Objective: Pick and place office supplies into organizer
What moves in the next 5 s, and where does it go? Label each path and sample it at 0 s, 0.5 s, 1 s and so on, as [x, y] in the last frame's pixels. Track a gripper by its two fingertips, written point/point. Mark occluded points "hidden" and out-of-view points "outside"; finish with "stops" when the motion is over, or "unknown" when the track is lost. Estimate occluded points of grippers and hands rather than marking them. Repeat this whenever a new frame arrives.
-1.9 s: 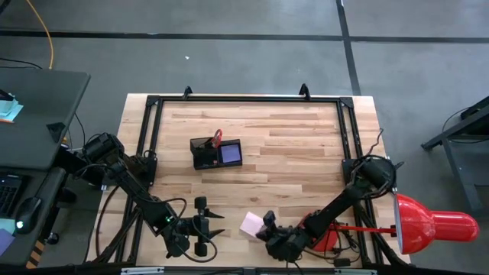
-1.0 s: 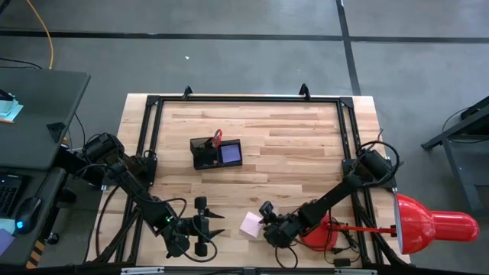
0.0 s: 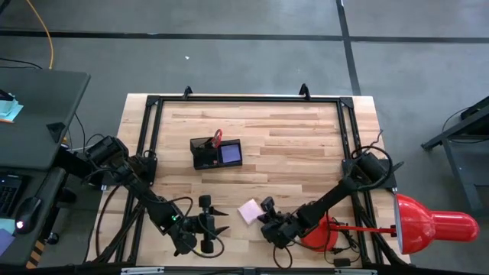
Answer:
robot's left gripper: [228, 217]/[229, 227] [228, 218]/[228, 229] [231, 211]/[232, 221] [228, 198]/[231, 208] stops
robot's right gripper: [258, 218]/[258, 218] [255, 215]/[255, 215] [255, 223]/[254, 220] [253, 215]/[250, 204] [250, 217]/[247, 205] [250, 213]/[247, 202] [246, 215]/[245, 209] [250, 215]/[248, 208] [250, 207]/[249, 198] [250, 201]/[248, 191] [246, 208]/[243, 199]

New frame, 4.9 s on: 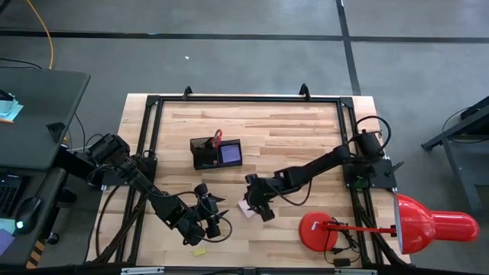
pink sticky note pad: [250, 206] [250, 206] [250, 207] [249, 208] [249, 211] [250, 216] [250, 220] stops
robot's left gripper: [225, 200]/[228, 210] [225, 200]/[228, 210] [225, 200]/[228, 210] [225, 200]/[228, 210] [225, 200]/[228, 210] [226, 202]/[229, 212] [231, 217]/[230, 228] [236, 210]/[234, 219] [240, 219]/[236, 226] [243, 218]/[239, 225] [246, 214]/[242, 221]
robot's right gripper: [247, 209]/[244, 200] [245, 206]/[242, 198] [245, 206]/[242, 198] [246, 207]/[244, 199] [245, 204]/[245, 204] [244, 211]/[244, 211] [254, 218]/[253, 210] [263, 218]/[263, 209] [278, 209]/[279, 201] stops

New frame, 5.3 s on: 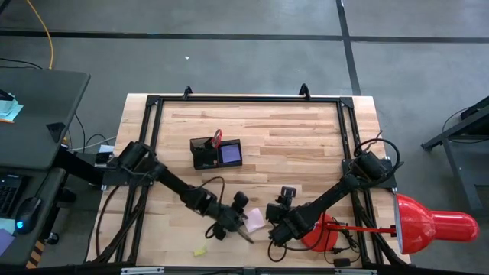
pink sticky note pad: [254, 220] [251, 212] [248, 203] [247, 201] [247, 201] [247, 201] [248, 201] [250, 202] [251, 202] [251, 204] [248, 205]
robot's left gripper: [246, 216]/[242, 221] [243, 216]/[243, 216] [239, 207]/[239, 207] [247, 204]/[246, 208] [250, 190]/[249, 204] [246, 196]/[244, 210] [245, 192]/[243, 206] [244, 196]/[242, 208] [246, 203]/[246, 204] [246, 205]/[246, 205] [246, 205]/[245, 208]

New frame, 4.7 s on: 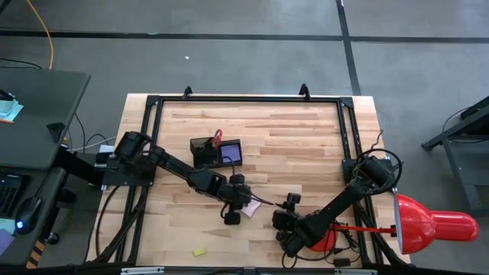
robot's left gripper: [247, 204]/[247, 205] [245, 201]/[243, 211] [248, 194]/[243, 210] [247, 196]/[242, 210] [249, 196]/[245, 211] [251, 191]/[246, 209] [251, 191]/[248, 208] [248, 189]/[245, 208] [248, 191]/[245, 210] stops
robot's right gripper: [273, 213]/[276, 205] [273, 213]/[275, 205] [271, 214]/[273, 206] [271, 214]/[273, 206] [271, 214]/[273, 206] [271, 214]/[273, 206] [271, 214]/[273, 206] [270, 214]/[273, 206] [270, 214]/[272, 206] [271, 215]/[273, 207] [290, 225]/[292, 215]

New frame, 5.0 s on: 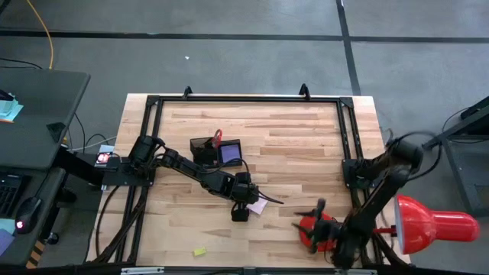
pink sticky note pad: [257, 202] [259, 203] [260, 203] [260, 203] [260, 203] [261, 203] [262, 201] [263, 198] [258, 190] stops
red desk lamp: [401, 227] [416, 229] [409, 229] [406, 228] [404, 227] stops
robot's left gripper: [252, 191]/[250, 211] [255, 192]/[253, 212] [257, 192]/[255, 212] [256, 193]/[255, 213] [258, 198]/[252, 217] [258, 197]/[254, 213] [258, 199]/[256, 207] [259, 205]/[259, 206] [256, 198]/[256, 198] [255, 195]/[255, 195] [253, 184]/[253, 193]
robot's right gripper: [290, 225]/[292, 215] [305, 200]/[304, 190] [309, 187]/[306, 178] [304, 174]/[304, 165] [302, 176]/[302, 166] stops

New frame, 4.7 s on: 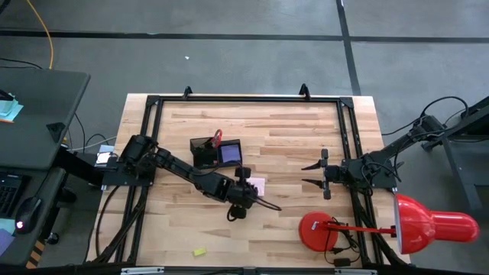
robot's left gripper: [253, 190]/[253, 191] [255, 177]/[254, 192] [255, 178]/[254, 195] [255, 178]/[254, 197] [255, 183]/[252, 201] [256, 192]/[251, 211] [261, 194]/[254, 213] [260, 182]/[256, 201] [259, 177]/[257, 196] stops

